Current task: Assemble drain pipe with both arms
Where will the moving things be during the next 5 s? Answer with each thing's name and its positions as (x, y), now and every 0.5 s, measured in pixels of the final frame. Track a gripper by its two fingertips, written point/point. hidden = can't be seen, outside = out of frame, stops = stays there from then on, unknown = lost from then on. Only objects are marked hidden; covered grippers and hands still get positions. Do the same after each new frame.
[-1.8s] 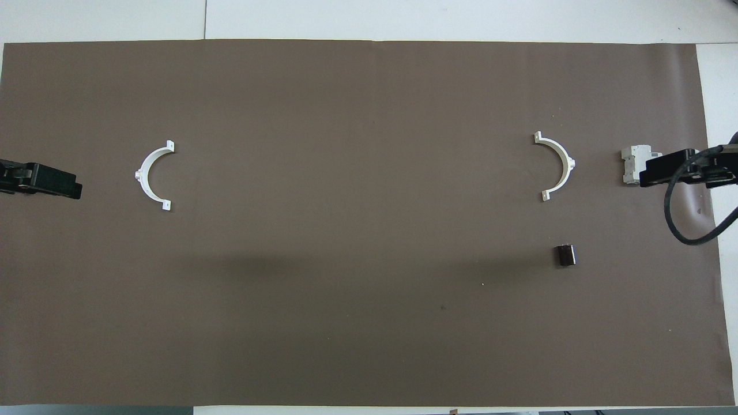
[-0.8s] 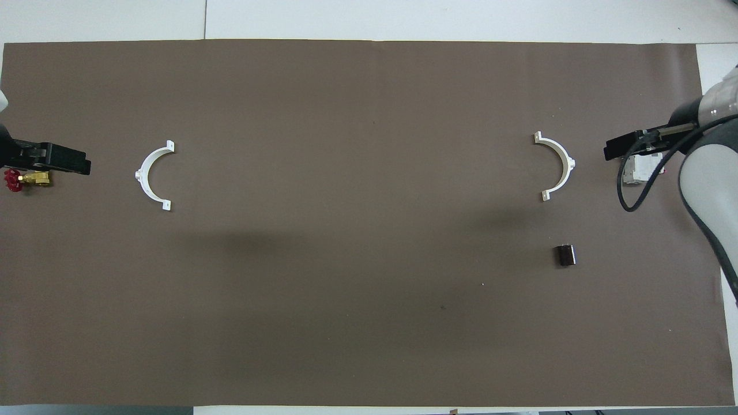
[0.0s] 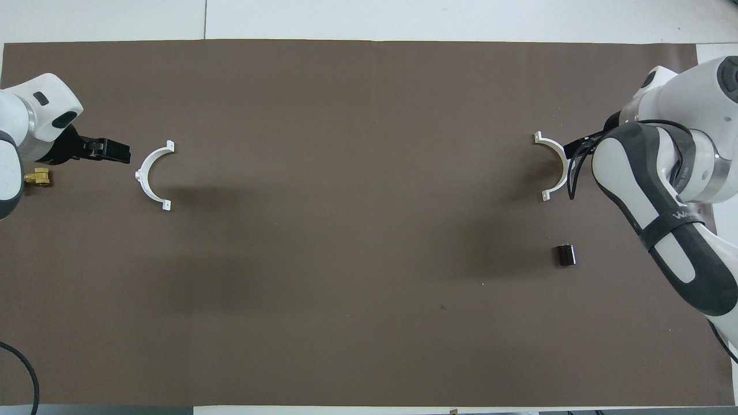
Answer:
white half-ring pipe clamp: (155, 175) (155, 175) (155, 175) (155, 175) (155, 175) (152, 172) (148, 165) (171, 162) (221, 166) (262, 176) (291, 183)
white half-ring pipe clamp: (556, 166) (556, 166) (556, 166) (556, 167) (557, 166) (497, 163) (412, 168) (379, 176) (366, 183) (360, 187) (361, 188)
robot's left gripper: (124, 157)/(78, 154) (144, 160)/(103, 157) (153, 163)/(114, 162) (155, 168)/(116, 167) (153, 171)/(121, 170) (142, 170)/(134, 170) (126, 161)/(117, 161) (155, 158)/(145, 158) (207, 163)/(198, 163) (248, 178)/(239, 179) (280, 184)/(271, 185)
robot's right gripper: (602, 147)/(566, 157) (589, 159)/(564, 165) (583, 159)/(561, 165) (576, 161)/(564, 164) (573, 158)/(565, 160) (520, 146)/(510, 147) (423, 171)/(413, 171) (393, 174)/(383, 174) (386, 180)/(377, 181) (376, 185)/(367, 186) (401, 169)/(361, 171)

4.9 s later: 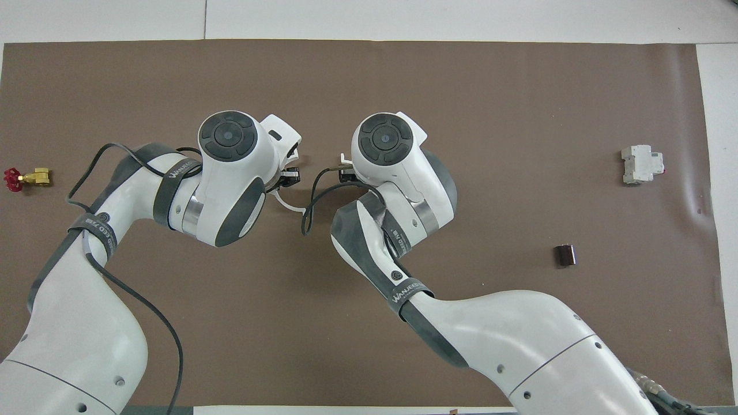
white half-ring pipe clamp: (288, 182) (306, 188) (318, 192) (326, 191) stops
robot's left gripper: (276, 183)/(267, 184) (295, 187)/(286, 187) (307, 190)/(299, 190) (312, 190)/(304, 190) (316, 185)/(307, 185) (316, 184)/(308, 185) (317, 186)/(308, 187) (318, 187)/(309, 188) (332, 184)/(294, 186) (283, 156)/(240, 165) (191, 148)/(142, 156)
robot's right gripper: (394, 175)/(358, 177) (528, 144)/(476, 143) (671, 168)/(608, 166) (698, 196)/(633, 196) stops

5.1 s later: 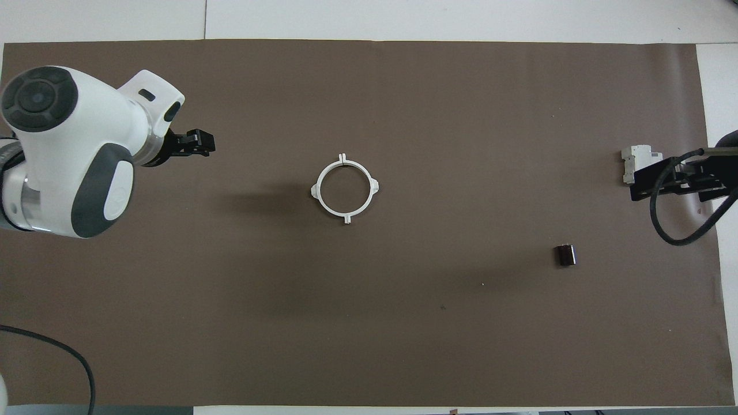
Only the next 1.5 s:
robot's left gripper: (177, 147)/(128, 155) (82, 147)/(27, 157) (30, 151)/outside (40, 162)/outside

